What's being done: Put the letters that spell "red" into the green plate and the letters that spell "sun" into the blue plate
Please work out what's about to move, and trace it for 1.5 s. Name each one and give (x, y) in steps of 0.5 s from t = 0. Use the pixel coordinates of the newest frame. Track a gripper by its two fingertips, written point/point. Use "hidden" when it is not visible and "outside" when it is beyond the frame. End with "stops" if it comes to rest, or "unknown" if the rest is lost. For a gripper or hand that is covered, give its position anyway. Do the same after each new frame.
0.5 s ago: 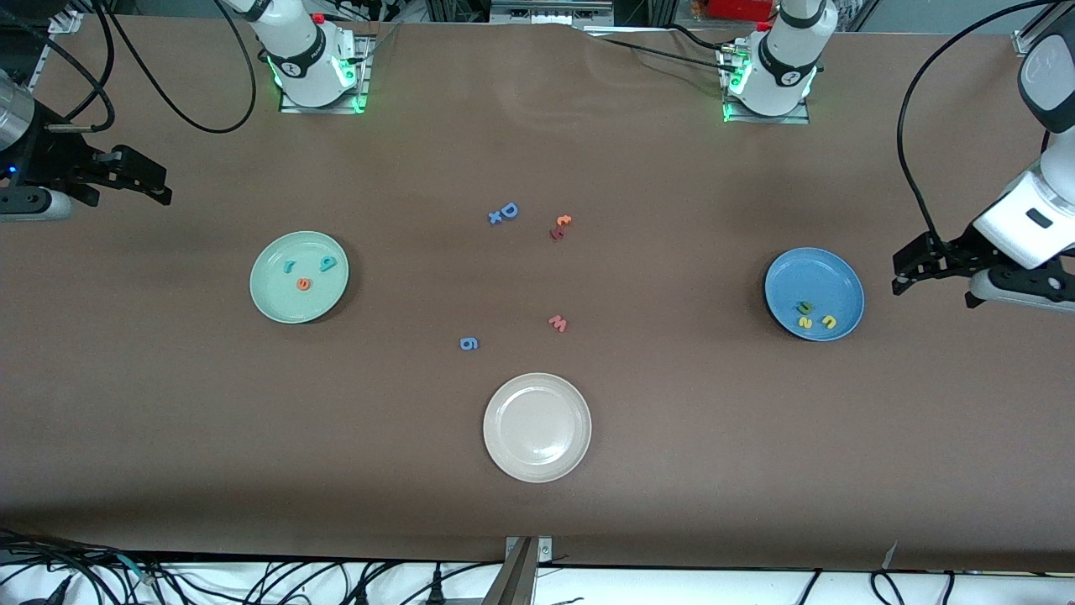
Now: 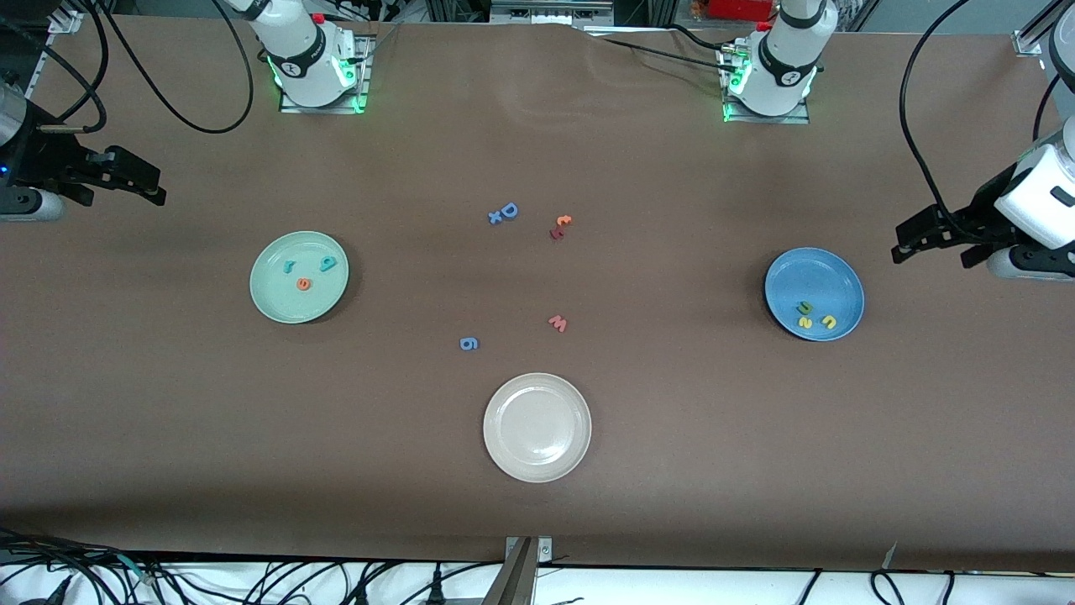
robot's left gripper: (897, 258)/(960, 262) (895, 244)/(957, 248) (894, 229)/(958, 234) (891, 227)/(956, 233)

